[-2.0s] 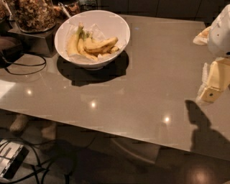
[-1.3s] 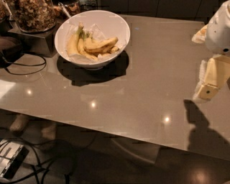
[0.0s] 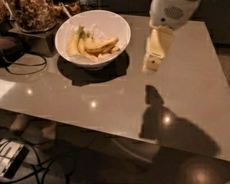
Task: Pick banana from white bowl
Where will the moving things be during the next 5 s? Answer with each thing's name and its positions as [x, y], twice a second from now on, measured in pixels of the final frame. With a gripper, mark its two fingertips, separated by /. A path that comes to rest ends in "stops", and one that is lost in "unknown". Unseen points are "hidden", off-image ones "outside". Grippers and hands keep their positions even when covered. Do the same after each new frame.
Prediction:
robot gripper with cream fingers: [147, 73]/[151, 24] [145, 70]/[149, 22] [133, 65]/[138, 19] [115, 59]/[121, 16] [106, 55]/[116, 13] [81, 39]/[93, 7] [76, 35]/[90, 5] [74, 35]/[90, 11] [73, 36]/[90, 16] [72, 38]/[90, 22] [75, 45]/[93, 30]

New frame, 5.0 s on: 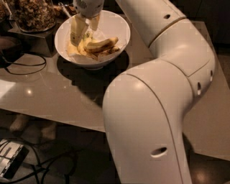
yellow banana with brown marks: [99, 45] [99, 45] [99, 45] [99, 45] [99, 45] [99, 45] [99, 45] [99, 43] [100, 42] [98, 40] [97, 41]
robot gripper with cream fingers: [75, 45]/[93, 30] [79, 50]/[96, 37] [83, 51]/[96, 41] [83, 53]/[97, 42] [84, 55]/[98, 44] [85, 55]/[96, 45] [86, 55]/[94, 46] [86, 52]/[94, 44] [87, 50]/[93, 41] [85, 47]/[91, 39] [84, 48]/[91, 40]

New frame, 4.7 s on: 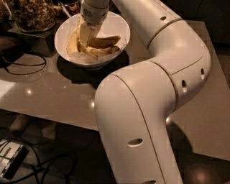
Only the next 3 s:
yellow banana with brown marks: [98, 40] [96, 42] [93, 43] [86, 44] [79, 47] [71, 50] [60, 54]
robot gripper with cream fingers: [84, 47]/[91, 39] [84, 49]/[91, 40] [80, 50]/[87, 42] [74, 53]/[81, 44] [67, 57]/[75, 47] [60, 61]/[67, 50] [50, 66]/[57, 54]

